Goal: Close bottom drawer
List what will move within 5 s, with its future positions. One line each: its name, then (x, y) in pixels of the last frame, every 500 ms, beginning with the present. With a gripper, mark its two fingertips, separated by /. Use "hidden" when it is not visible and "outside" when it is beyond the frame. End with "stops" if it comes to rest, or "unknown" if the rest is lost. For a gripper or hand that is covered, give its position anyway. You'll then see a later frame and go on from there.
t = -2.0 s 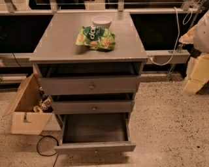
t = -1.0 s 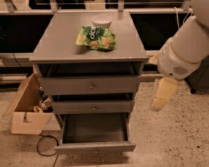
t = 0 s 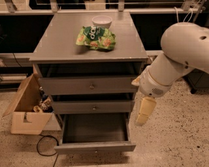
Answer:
robot gripper with yellow fingers: (132, 83)/(138, 125) (127, 96)/(134, 132) (124, 105)/(131, 139) (123, 112)/(129, 145) (123, 121)/(128, 153) (124, 126)/(128, 157) (124, 130)/(129, 160) (125, 141)/(128, 159) (125, 150)/(127, 158) (123, 155)/(125, 157) (121, 156)/(123, 158)

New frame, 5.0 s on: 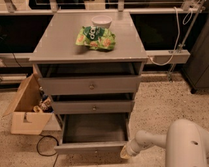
gray drawer with small knob: (95, 134) (95, 133) (95, 132) (95, 132) (95, 131) (94, 130) (95, 129) (95, 128) (95, 127) (95, 127) (95, 126)
robot gripper with yellow fingers: (121, 156)/(123, 158) (120, 154)/(122, 156) (119, 152)/(121, 154) (119, 150)/(120, 152) (118, 149)/(120, 152) (115, 147)/(116, 149) (113, 145)/(114, 148) (111, 144)/(112, 147) (108, 142)/(110, 145) (107, 140)/(108, 143) (107, 137)/(109, 141)

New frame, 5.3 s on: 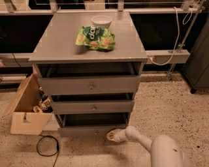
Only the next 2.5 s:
gray drawer with small knob: (95, 125) (95, 124) (95, 123) (95, 122) stops
robot gripper with yellow fingers: (107, 135)/(109, 139) (107, 134)/(109, 138) (108, 131)/(109, 134) (109, 127)/(110, 130) (110, 125)/(111, 129) (111, 123)/(112, 127)

